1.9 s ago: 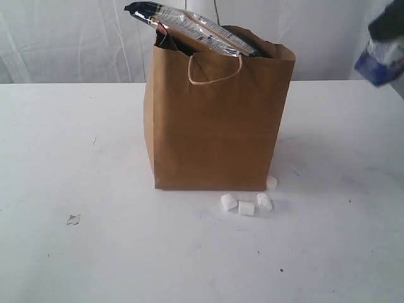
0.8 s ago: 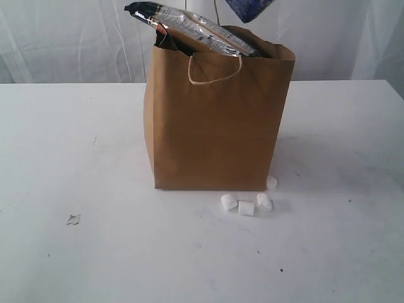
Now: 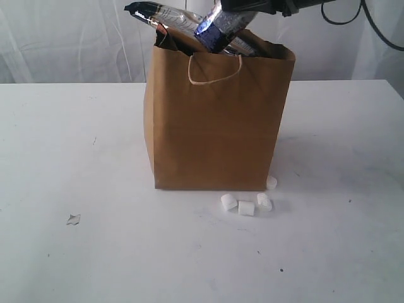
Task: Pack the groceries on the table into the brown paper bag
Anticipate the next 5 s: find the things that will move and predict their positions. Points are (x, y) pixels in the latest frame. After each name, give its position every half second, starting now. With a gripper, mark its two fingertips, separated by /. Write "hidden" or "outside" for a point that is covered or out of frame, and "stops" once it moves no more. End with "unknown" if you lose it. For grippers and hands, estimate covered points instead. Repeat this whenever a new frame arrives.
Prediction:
blue and white packet: (224, 27) (216, 30) (216, 36) (224, 45) (229, 50) stops
robot's right gripper: (224, 3)/(234, 2) (213, 8)/(223, 6) (213, 22)/(224, 18) (212, 21)/(224, 17) (264, 21)/(277, 7) (397, 32)/outside (354, 143)/(355, 143) (292, 173)/(301, 161) (292, 195)/(294, 169) (275, 186)/(278, 163) (265, 197)/(265, 174)

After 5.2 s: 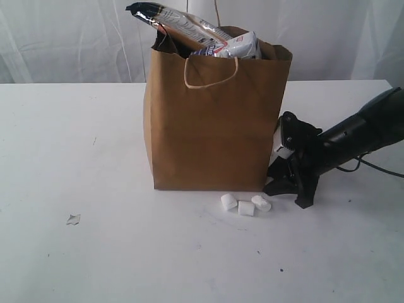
robot's right gripper: (265, 193)/(266, 177) (270, 191)/(270, 185) (307, 162)/(308, 159) (355, 85)/(357, 85) outside outside (208, 7)/(215, 5) (198, 20)/(213, 9) outside (364, 61)/(364, 61) (284, 170)/(284, 170)

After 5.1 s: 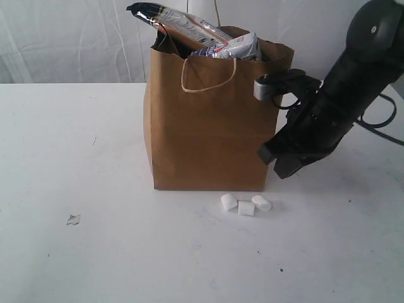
white marshmallow: (261, 203) (261, 203) (261, 203) (260, 203) (253, 202) (249, 201) hidden hidden (263, 173) hidden (254, 4)
robot's right gripper: (280, 172)/(280, 172) (291, 206)/(294, 203) (314, 185)/(318, 183) (265, 193)/(294, 174) (249, 203)/(278, 190) (258, 204)/(270, 199) (261, 192)/(265, 190) (261, 197)/(264, 196) (284, 125)/(287, 123) outside (286, 10)/(288, 8)

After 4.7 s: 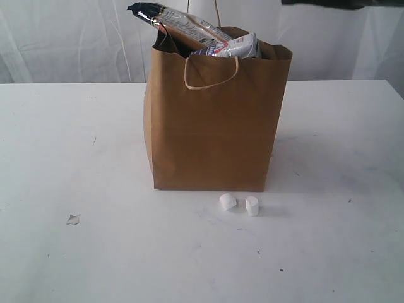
white marshmallow: hidden (254, 4) (225, 23) hidden hidden hidden hidden hidden hidden hidden hidden
white marshmallow: (252, 206) (252, 206) (252, 206) (252, 206) (252, 206) (252, 206) (252, 206) hidden hidden (244, 203) (271, 158)
robot's right gripper: outside (253, 2)/(254, 1) (225, 27)/(227, 26) (226, 18)/(252, 6) (348, 85)/(349, 85) (276, 209)/(282, 206) (246, 221)/(270, 205) (246, 212)/(270, 198) (245, 209)/(260, 200) (243, 198)/(246, 196) (280, 94)/(284, 91)

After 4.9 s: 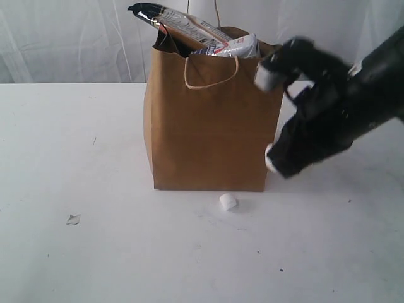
white marshmallow: (271, 158) hidden hidden hidden (312, 6) hidden (226, 21) hidden hidden hidden hidden
robot's right gripper: (275, 151)/(277, 148) (279, 27)/(282, 25) (288, 8)/(291, 6) outside outside outside (228, 22)/(231, 21) (216, 23)/(239, 17) (240, 9)/outside (400, 83)/(401, 83) (266, 181)/(266, 181)

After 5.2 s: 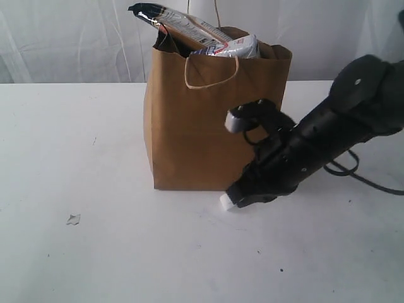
white marshmallow: (229, 201) hidden hidden hidden (283, 183) hidden hidden hidden (204, 45) hidden hidden
robot's right gripper: (239, 199)/(240, 198) (210, 197)/(233, 178) (216, 204)/(235, 189) (221, 207)/(227, 203) (288, 187)/(294, 179) outside outside (244, 16)/(249, 17) (243, 12)/(255, 12) outside outside

